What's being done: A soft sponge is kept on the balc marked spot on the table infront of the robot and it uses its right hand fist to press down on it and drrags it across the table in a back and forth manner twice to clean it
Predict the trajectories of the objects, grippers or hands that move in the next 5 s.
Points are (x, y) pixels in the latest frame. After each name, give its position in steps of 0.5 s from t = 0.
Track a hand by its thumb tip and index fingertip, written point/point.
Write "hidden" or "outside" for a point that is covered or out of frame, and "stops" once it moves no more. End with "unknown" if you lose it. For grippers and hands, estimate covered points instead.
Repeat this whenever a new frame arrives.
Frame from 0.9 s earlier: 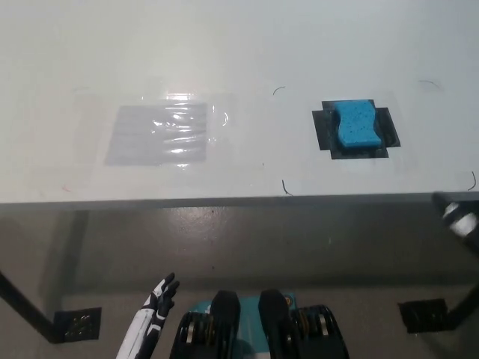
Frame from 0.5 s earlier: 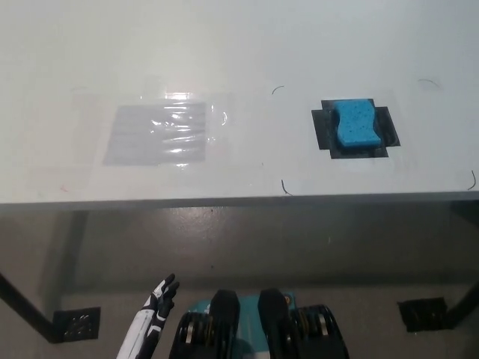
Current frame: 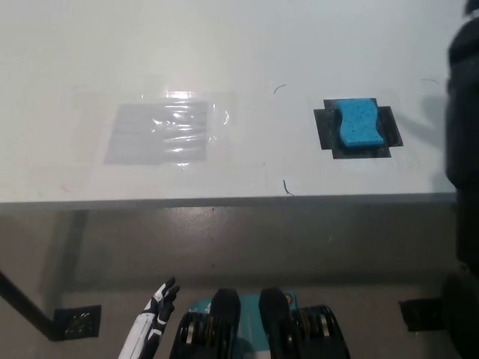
blue sponge: (358, 123) (358, 123) (358, 123) (363, 126) (345, 128) (265, 140) (227, 154) (325, 133) hidden hidden hidden
left robot hand: (166, 298)/(174, 278) (166, 298)/(174, 278) (173, 301)/(175, 273) (174, 298)/(176, 271) (175, 292)/(177, 265) (175, 289)/(177, 262) stops
right robot hand: outside (325, 22)/(374, 9) (336, 109)/(349, 94) (341, 114)/(356, 106) (318, 119)/(338, 110) (228, 137)/(267, 124) (191, 157)/(228, 140) (293, 128)/(334, 119) outside outside outside

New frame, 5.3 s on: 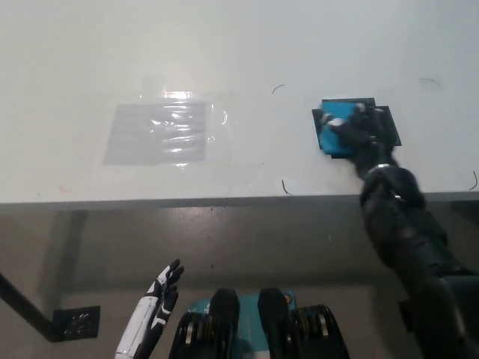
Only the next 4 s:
blue sponge: (341, 128) (325, 129) (350, 127) (374, 124) stops
left robot hand: (175, 288)/(178, 260) (175, 289)/(178, 260) (175, 291)/(178, 260) (175, 292)/(178, 261) (176, 293)/(178, 262) (176, 293)/(178, 263) (174, 284)/(177, 256) (174, 275)/(177, 249) (174, 274)/(176, 248)
right robot hand: (323, 115)/(353, 114) (297, 115)/(327, 113) (326, 115)/(345, 102) (355, 105)/(377, 74) (368, 98)/(420, 45) (389, 153)/(447, 86) (369, 228)/(421, 161) (349, 278)/(392, 215) (349, 279)/(390, 215)

